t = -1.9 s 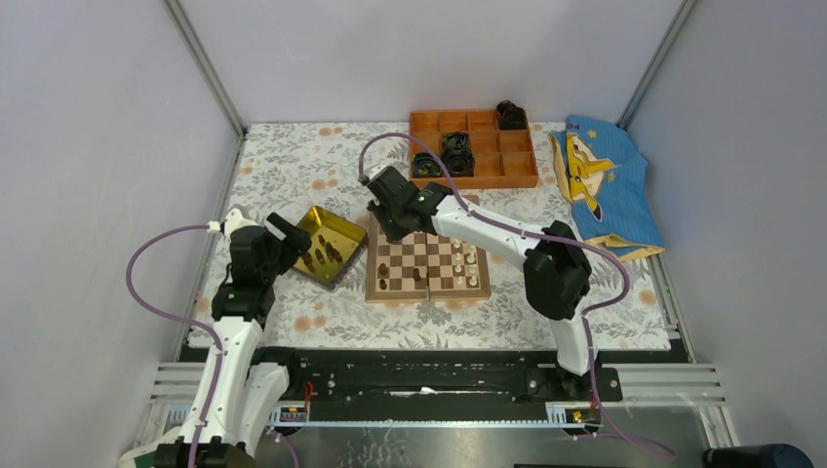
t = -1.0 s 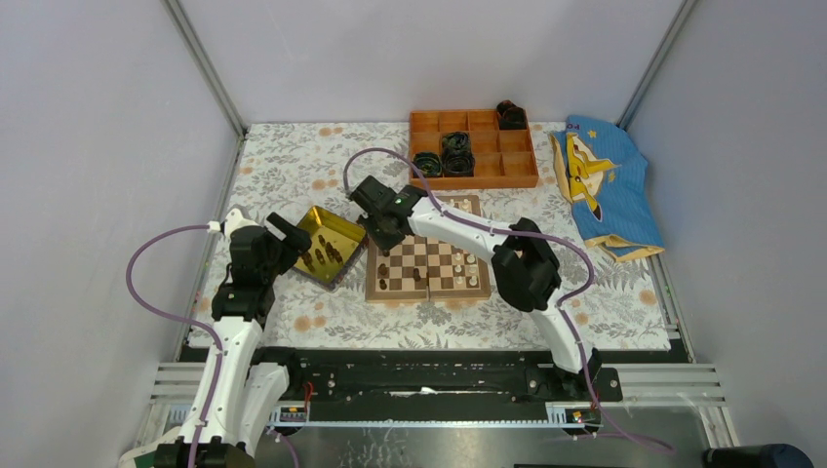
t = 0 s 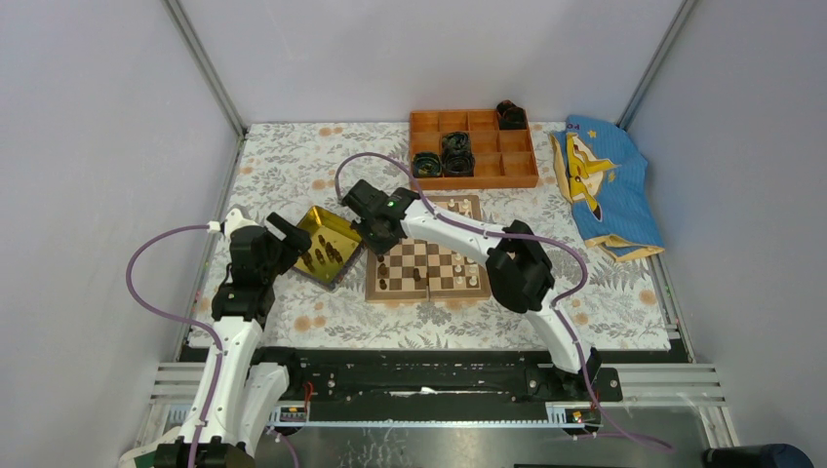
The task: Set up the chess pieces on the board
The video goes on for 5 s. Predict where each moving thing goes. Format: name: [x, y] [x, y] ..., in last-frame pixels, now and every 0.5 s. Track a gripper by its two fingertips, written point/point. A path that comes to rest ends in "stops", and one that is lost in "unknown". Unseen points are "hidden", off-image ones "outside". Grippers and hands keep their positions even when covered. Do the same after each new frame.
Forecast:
robot's right gripper: [378, 254]/[381, 252] [379, 256]/[382, 254] [379, 255]/[382, 253] [379, 255]/[382, 253] [379, 255]/[382, 253] [379, 259]/[385, 253] [378, 258]/[385, 253] [373, 246]/[380, 240] [401, 251]/[409, 245] [416, 263]/[425, 256] [413, 267]/[422, 261]

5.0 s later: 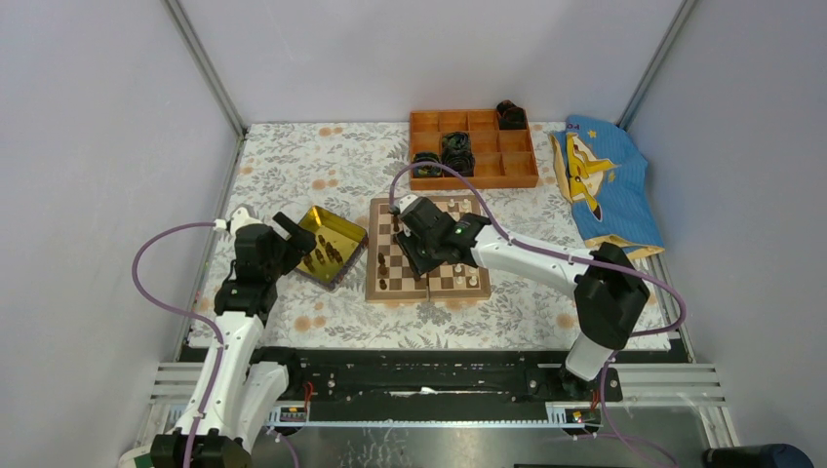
dark chess piece: [416, 273] [416, 273] [416, 273] [416, 273] [416, 273] [416, 273] [411, 264] [398, 250] [385, 236] stops
robot's right gripper: [413, 267]/[422, 261] [412, 271]/[421, 265] [412, 271]/[420, 266] [415, 271]/[418, 268] [415, 271]/[418, 269] [415, 270]/[418, 268] [412, 263]/[415, 261] [398, 242]/[401, 240] [383, 230]/[386, 228] stops

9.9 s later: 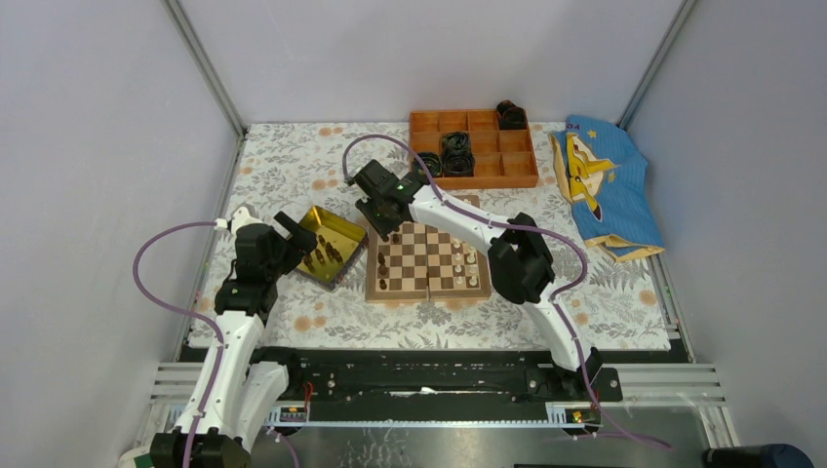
robot's left gripper: [289, 254]/[313, 233] [289, 254]/[313, 233] [289, 256]/[313, 235] [281, 251]/[306, 231] [280, 236]/[298, 226] [287, 248]/[301, 242] [292, 256]/[306, 251] [295, 257]/[306, 253] [299, 256]/[303, 255] [296, 248]/[300, 246] [305, 235]/[310, 234]
robot's right gripper: [381, 232]/[387, 227] [379, 225]/[387, 218] [379, 219]/[393, 208] [381, 216]/[393, 207] [385, 212]/[395, 205] [386, 213]/[396, 206] [388, 214]/[397, 208] [388, 214]/[396, 208] [389, 214]/[397, 209] [389, 212]/[397, 207] [391, 207]/[398, 202]

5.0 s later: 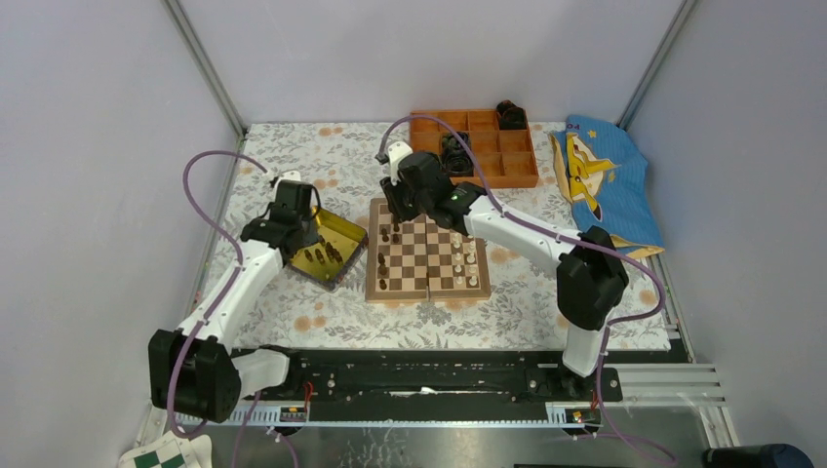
robot's left gripper: [304, 236]/[308, 235] [342, 228]/[346, 228] [362, 225]/[366, 225] [371, 235]/[375, 236] [374, 239]/[378, 240] [378, 240]/[382, 241] [379, 242]/[383, 243] [379, 242]/[384, 243] [379, 243]/[385, 245] [376, 243]/[387, 245] [370, 229]/[384, 232]
robot's right gripper: [391, 208]/[398, 203] [414, 199]/[422, 195] [442, 192]/[450, 190] stops

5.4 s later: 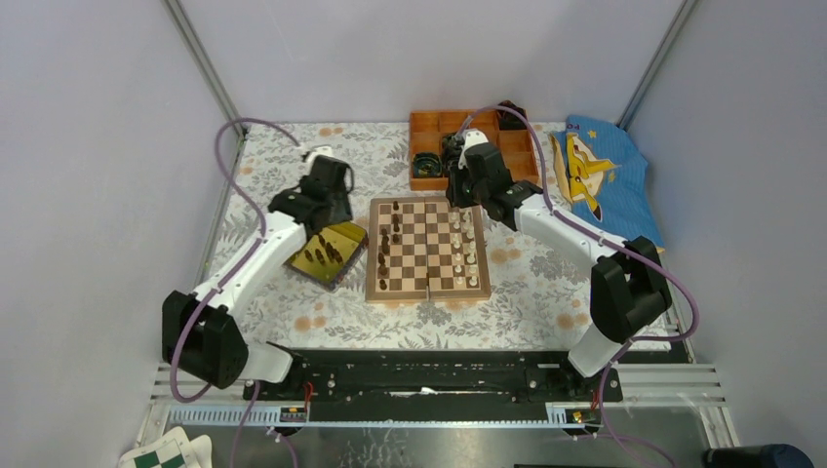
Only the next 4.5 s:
dark chess piece: [319, 256] [319, 256] [319, 256] [319, 256] [319, 256] [319, 256] [317, 249] [315, 243] hidden [373, 198]
robot's left gripper: [325, 215]/[342, 212] [301, 231]/[313, 226] [308, 241]/[315, 239] [312, 247]/[318, 245] [313, 249]/[319, 247] [315, 250]/[317, 249] [315, 249]/[317, 248] [309, 235]/[311, 234] [341, 193]/[344, 192] [370, 193]/[372, 194]

